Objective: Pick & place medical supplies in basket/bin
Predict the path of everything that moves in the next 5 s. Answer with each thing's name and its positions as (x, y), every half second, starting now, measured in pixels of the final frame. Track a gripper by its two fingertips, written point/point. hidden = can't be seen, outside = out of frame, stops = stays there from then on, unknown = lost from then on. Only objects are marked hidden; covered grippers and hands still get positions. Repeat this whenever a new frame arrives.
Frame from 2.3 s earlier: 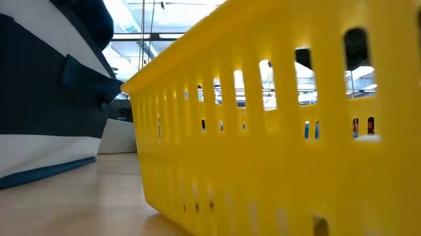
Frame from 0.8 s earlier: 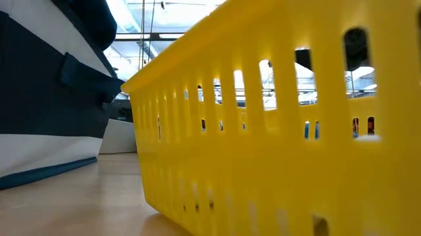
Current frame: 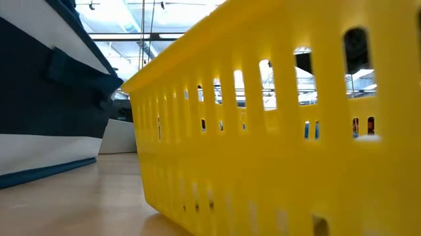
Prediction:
navy and white striped fabric bin: (50, 92) (60, 95) stops
left gripper: outside outside outside outside outside (175, 98)/(192, 93) (169, 104)/(189, 100) (182, 118)/(201, 114) (184, 132)/(204, 130) (184, 136)/(204, 134) (188, 136)/(208, 134)

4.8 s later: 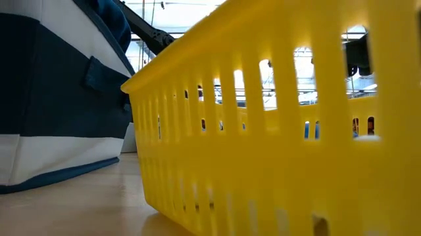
teal patterned cloth gown: hidden hidden hidden hidden hidden hidden (299, 88) (263, 77) (209, 54) (175, 38) (150, 29)
left gripper: (184, 136)/(204, 134) (195, 136)/(213, 134) (218, 142)/(233, 139) (233, 138)/(243, 136) (247, 134)/(254, 133) (271, 101)/(277, 98) (282, 71)/(289, 68) (246, 59)/(252, 56) (195, 31)/(201, 29) outside outside

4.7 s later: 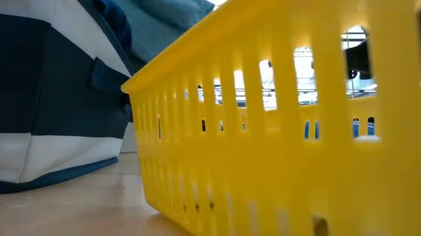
navy and white striped fabric bin: (59, 92) (59, 92) (59, 92) (63, 94) (66, 96) stops
teal patterned cloth gown: (159, 30) (141, 28) (141, 42) (143, 36) (145, 26) stops

